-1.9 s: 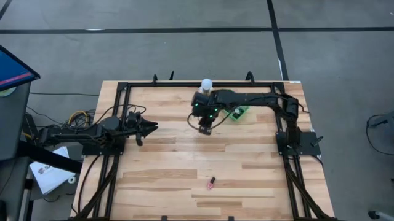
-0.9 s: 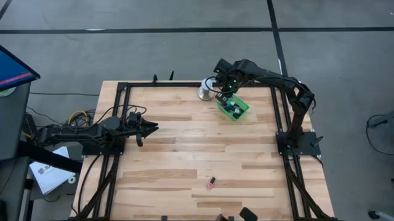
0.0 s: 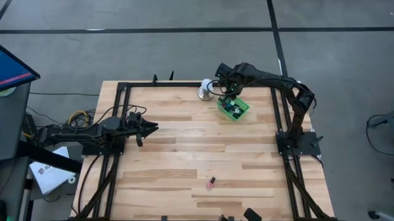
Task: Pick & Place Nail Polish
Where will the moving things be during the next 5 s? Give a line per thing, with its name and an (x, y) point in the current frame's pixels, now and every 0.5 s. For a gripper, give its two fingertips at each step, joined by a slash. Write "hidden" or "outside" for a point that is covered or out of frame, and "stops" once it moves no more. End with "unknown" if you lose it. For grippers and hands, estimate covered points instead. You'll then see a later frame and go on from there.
robot's right gripper: (230, 97)/(232, 95) (229, 101)/(232, 97) (218, 110)/(223, 106) (216, 158)/(213, 153) (219, 178)/(212, 171) (214, 190)/(208, 182) (214, 193)/(208, 185) (217, 186)/(214, 177) (224, 181)/(224, 172) (229, 181)/(228, 172) (228, 178)/(228, 176)

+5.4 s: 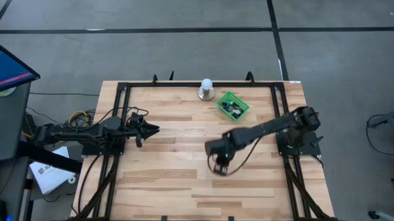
pink nail polish bottle: (215, 158) hidden hidden hidden hidden (230, 108) stops
robot's left gripper: (159, 128)/(159, 131) (159, 128)/(159, 130) (159, 128)/(159, 130) (159, 127)/(159, 129) (159, 126)/(159, 129) (159, 123)/(159, 126) (158, 122)/(158, 124) (158, 120)/(158, 122) (158, 120)/(158, 122) (158, 120)/(158, 122) (151, 127)/(150, 131)
robot's right gripper: (220, 165)/(221, 163) (220, 119)/(221, 118) (232, 110)/(233, 109) (231, 106)/(236, 100) (243, 95)/(243, 89) (324, 122)/(316, 113) (309, 120)/(307, 116) (253, 130)/(253, 130) (247, 134)/(247, 134) stops

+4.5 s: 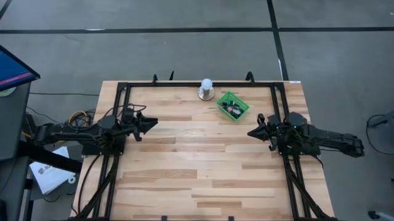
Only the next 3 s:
robot's left gripper: (158, 120)/(158, 122) (151, 127)/(150, 131) (155, 130)/(155, 134) stops

